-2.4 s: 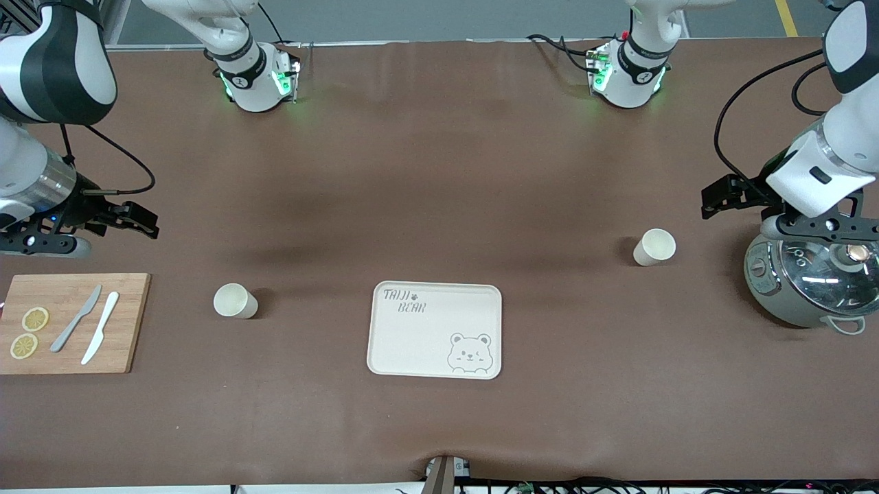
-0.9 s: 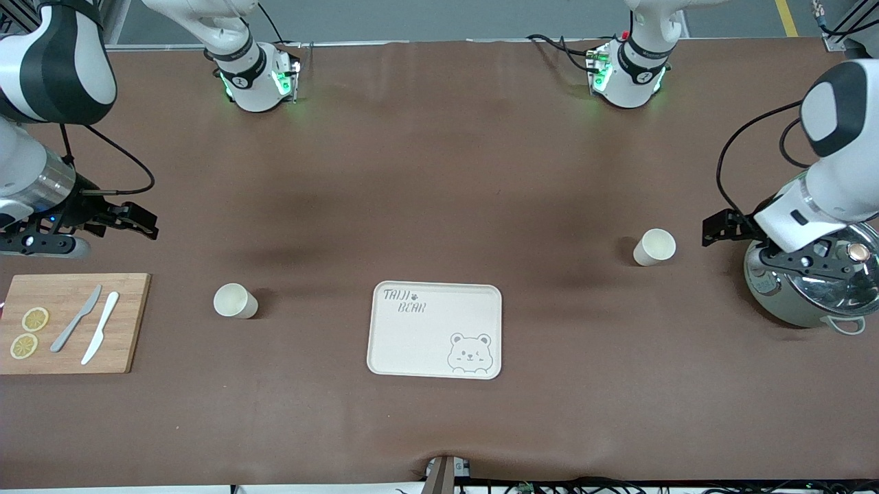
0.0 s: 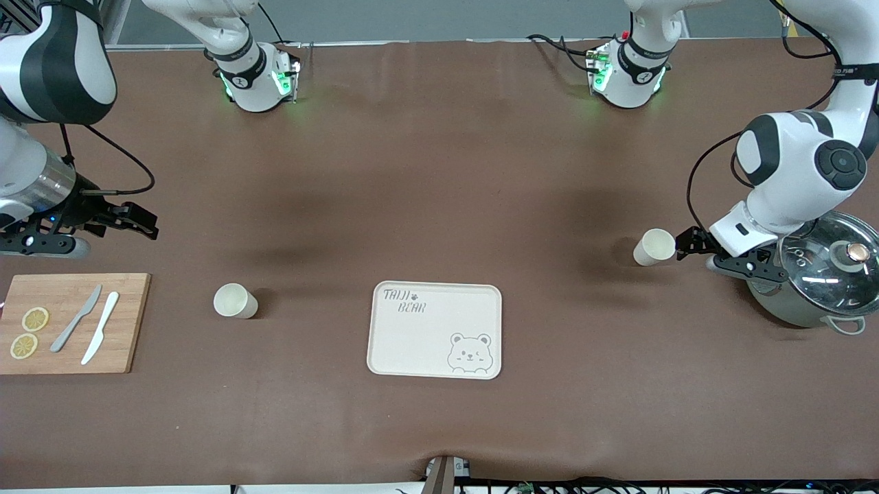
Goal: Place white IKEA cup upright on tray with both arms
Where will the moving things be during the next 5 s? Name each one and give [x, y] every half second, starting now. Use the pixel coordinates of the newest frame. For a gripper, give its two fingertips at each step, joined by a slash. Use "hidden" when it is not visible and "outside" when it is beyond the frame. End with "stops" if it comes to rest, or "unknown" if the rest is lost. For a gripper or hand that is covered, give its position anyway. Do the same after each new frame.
robot's left gripper: [679, 258]/[721, 268] [671, 259]/[711, 268] [663, 254]/[701, 263] [658, 249]/[695, 258] [665, 249]/[702, 257] [663, 249]/[700, 258] [658, 250]/[695, 259] [654, 250]/[690, 260] [651, 252]/[686, 262] [665, 258]/[676, 261] [666, 265]/[668, 265]

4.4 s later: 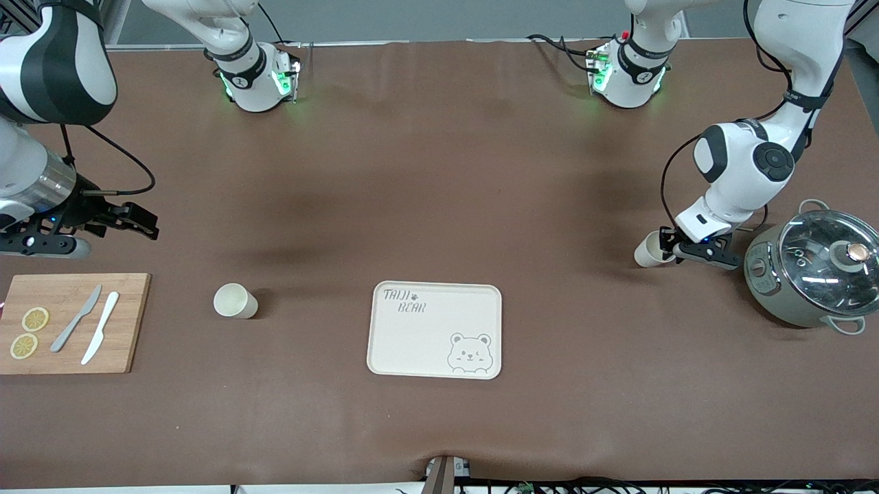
white cup: [655, 248] [658, 257] [627, 267] [576, 280] [533, 291] [503, 298] [480, 303] [460, 304] [448, 306] [457, 314] [460, 312]
robot's left gripper: [663, 257]/[678, 261] [669, 263]/[671, 264] [641, 275]/[643, 275] [591, 286]/[593, 287] [543, 295]/[545, 296] [521, 307]/[523, 307] [491, 309]/[493, 309] [464, 311]/[466, 310] [459, 312]/[460, 312] [468, 319]/[470, 318] [470, 314]/[472, 314]
robot's right gripper: [107, 233]/[155, 235] [107, 234]/[155, 236] [114, 249]/[161, 251] [144, 268]/[186, 270] [155, 283]/[196, 284] [170, 298]/[209, 299] [177, 302]/[215, 304] [185, 304]/[222, 306] [193, 300]/[229, 302] stops

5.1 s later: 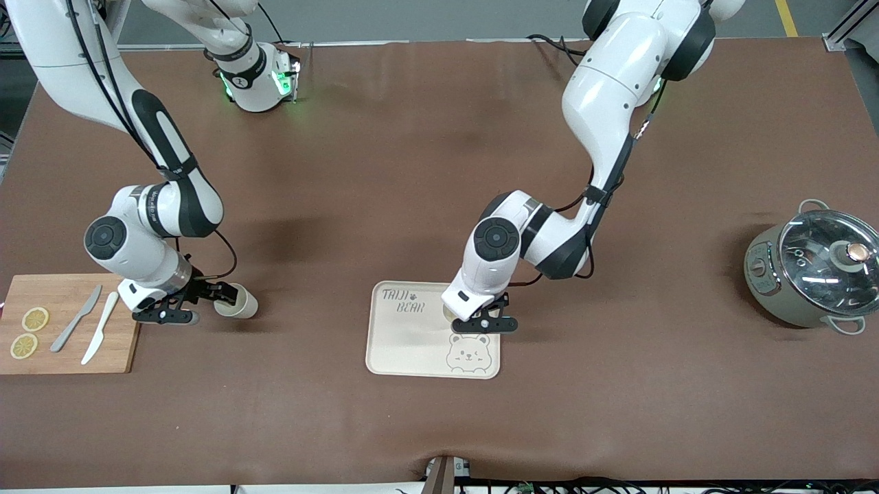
white cup: [235, 301] [235, 301] [233, 299] [232, 300] [231, 301] [227, 297] [208, 286] stops
robot's right gripper: [198, 300]/[233, 301] [207, 301]/[230, 302] [216, 302]/[226, 302] [221, 303]/[223, 303] [221, 303]/[223, 303] [218, 301]/[220, 301] [195, 287]/[197, 287] stops

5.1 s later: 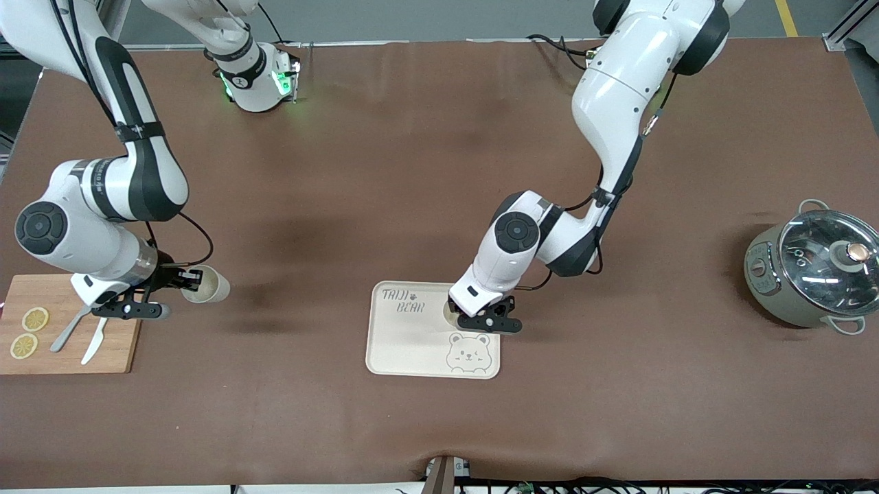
white cup: [206, 284] [239, 284] [277, 281] [330, 288] [371, 303] [382, 315] [387, 319] [391, 321] stops
robot's left gripper: [460, 316]/[482, 318] [458, 317]/[487, 319] [470, 318]/[502, 320] [503, 324]/[537, 327] [547, 333]/[581, 339] [606, 343]/[642, 350] [634, 343]/[673, 348] [669, 312]/[720, 316] [685, 280]/[739, 285] [700, 246]/[757, 250] [692, 215]/[748, 219]
robot's right gripper: [194, 286]/[196, 286] [228, 286]/[229, 286] [267, 281]/[269, 282] [317, 280]/[318, 281] [365, 298]/[366, 299] [377, 310]/[379, 311] [380, 315]/[381, 316] [384, 316]/[385, 317] [385, 317]/[386, 318] [379, 314]/[391, 322] [370, 308]/[399, 328]

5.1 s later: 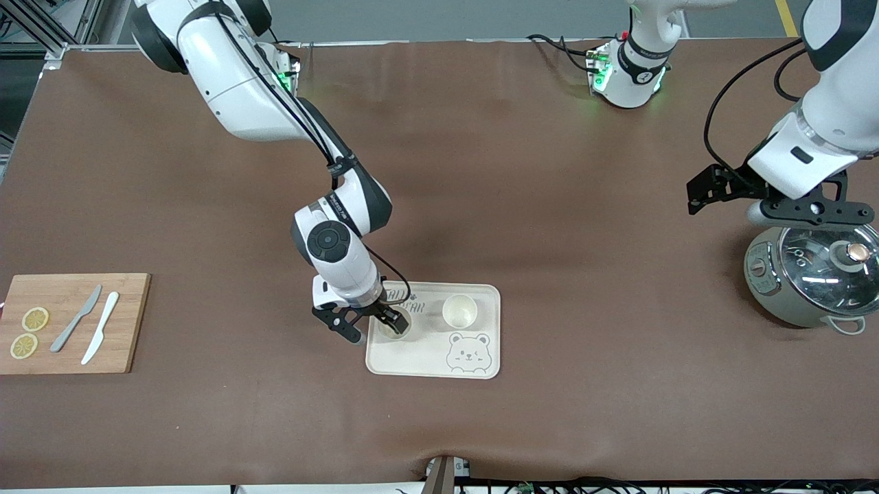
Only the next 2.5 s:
robot's left gripper: [691, 211]/[747, 215] [706, 192]/[762, 195] [707, 191]/[762, 193] [701, 192]/[755, 196] stops
robot's right gripper: [370, 309]/[399, 328] [351, 296]/[384, 317] [207, 243]/[252, 257] [102, 231]/[147, 237] [119, 240]/[162, 245] [120, 240]/[164, 245]

